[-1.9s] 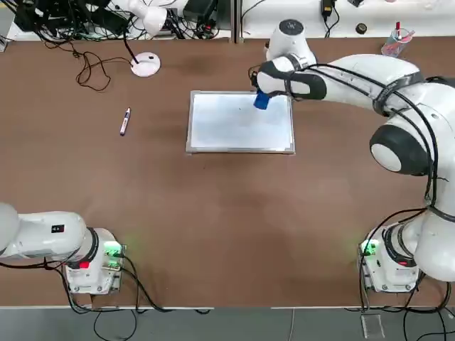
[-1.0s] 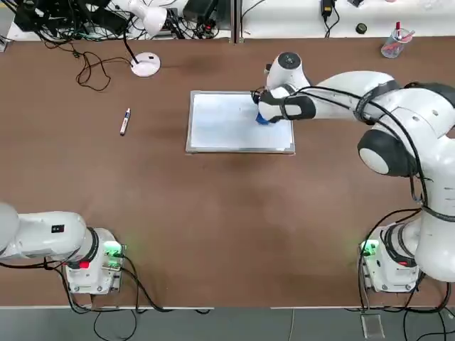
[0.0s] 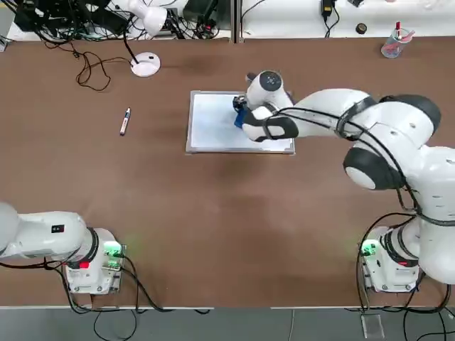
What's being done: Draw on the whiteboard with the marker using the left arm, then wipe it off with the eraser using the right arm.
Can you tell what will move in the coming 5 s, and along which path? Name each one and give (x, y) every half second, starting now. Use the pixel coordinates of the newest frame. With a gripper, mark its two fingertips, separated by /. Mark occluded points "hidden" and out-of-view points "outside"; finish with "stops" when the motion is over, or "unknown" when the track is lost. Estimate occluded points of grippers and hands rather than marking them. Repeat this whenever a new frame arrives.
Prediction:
blue eraser: (242, 117) (231, 120) (230, 119) (240, 113) (261, 95) (293, 87) (323, 90) (340, 96) (353, 104) (371, 113) (388, 119)
right gripper: (237, 112)/(250, 119) (225, 115)/(238, 122) (224, 114)/(237, 121) (233, 109)/(247, 114) (253, 92)/(269, 95) (285, 84)/(301, 85) (315, 88)/(332, 86) (332, 95)/(348, 91) (344, 104)/(359, 98) (362, 114)/(378, 108) (379, 120)/(395, 115)

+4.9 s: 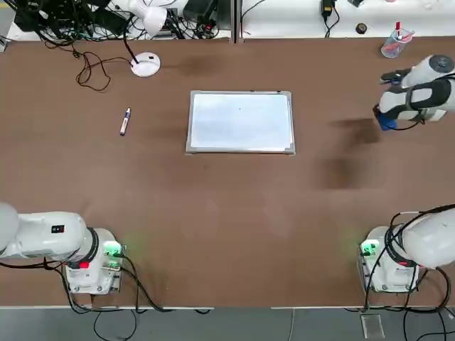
blue eraser: (385, 119) (397, 121) (400, 126) (400, 129) stops
right gripper: (377, 119)/(392, 114) (389, 121)/(405, 117) (392, 127)/(408, 123) (391, 129)/(407, 125) (391, 128)/(407, 125) (389, 128)/(406, 126) (387, 129)/(408, 126) (385, 128)/(410, 127) (382, 117)/(408, 119) (373, 100)/(399, 105) (366, 77)/(390, 83)

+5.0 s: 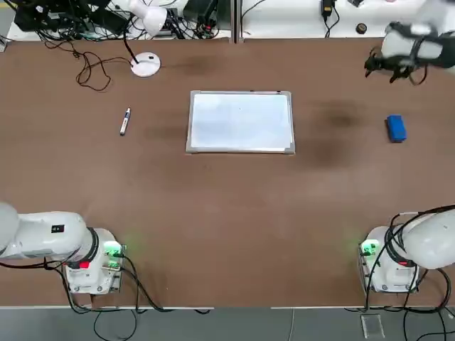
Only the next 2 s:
right gripper: (366, 77)/(390, 83) (385, 59)/(412, 63) (405, 51)/(433, 53) (418, 32)/(445, 34) (428, 17)/(454, 18)

